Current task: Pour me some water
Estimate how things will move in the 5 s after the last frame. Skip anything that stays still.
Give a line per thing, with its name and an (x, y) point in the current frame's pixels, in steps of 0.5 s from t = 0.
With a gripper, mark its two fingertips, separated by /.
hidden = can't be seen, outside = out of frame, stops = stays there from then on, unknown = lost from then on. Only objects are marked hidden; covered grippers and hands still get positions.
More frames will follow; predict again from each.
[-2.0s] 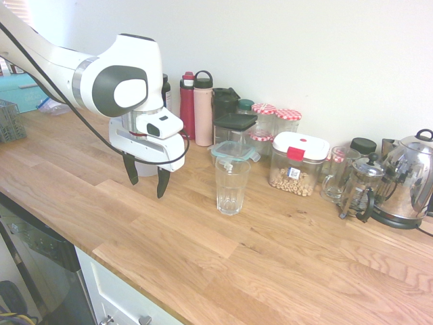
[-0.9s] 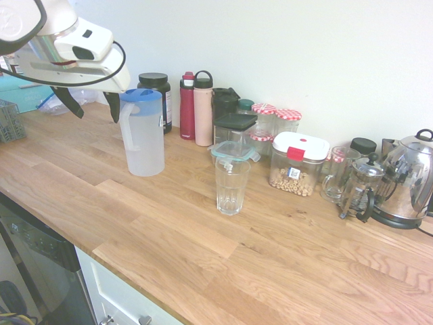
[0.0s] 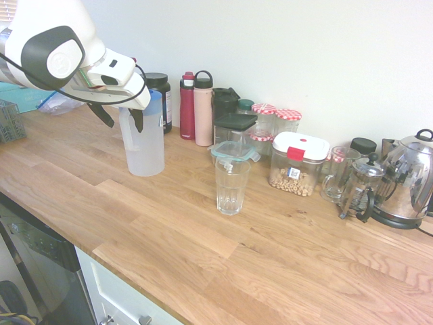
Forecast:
translucent pitcher with blue lid: (143, 132) (144, 131) (146, 129) (143, 127) (140, 126) (159, 111) (181, 93) (205, 91) (240, 139) (265, 165) (273, 188)
gripper: (140, 126)/(113, 122) (148, 120)/(122, 116) (144, 119)/(128, 117) (138, 119)/(133, 118) (131, 116)/(128, 116) (131, 93)/(128, 93) (174, 60)/(171, 60) (212, 69)/(208, 69) (260, 107)/(257, 107) (284, 136)/(281, 137) (288, 156)/(286, 157)

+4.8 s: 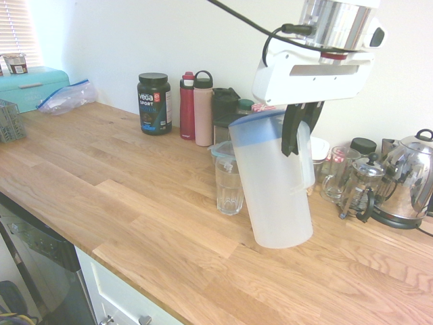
translucent pitcher with blue lid: (273, 178) (273, 201) (281, 195) (279, 182) (276, 168) (262, 151) (222, 125) (183, 99) (157, 97) (145, 111) (140, 119)
gripper: (291, 145)/(288, 146) (290, 168)/(288, 169) (289, 154)/(287, 155) (290, 147)/(287, 148) (290, 140)/(287, 142) (271, 98)/(268, 99) (231, 48)/(227, 47) (166, 58)/(162, 58) (138, 90)/(136, 90) (123, 103)/(121, 103) (120, 109)/(117, 108)

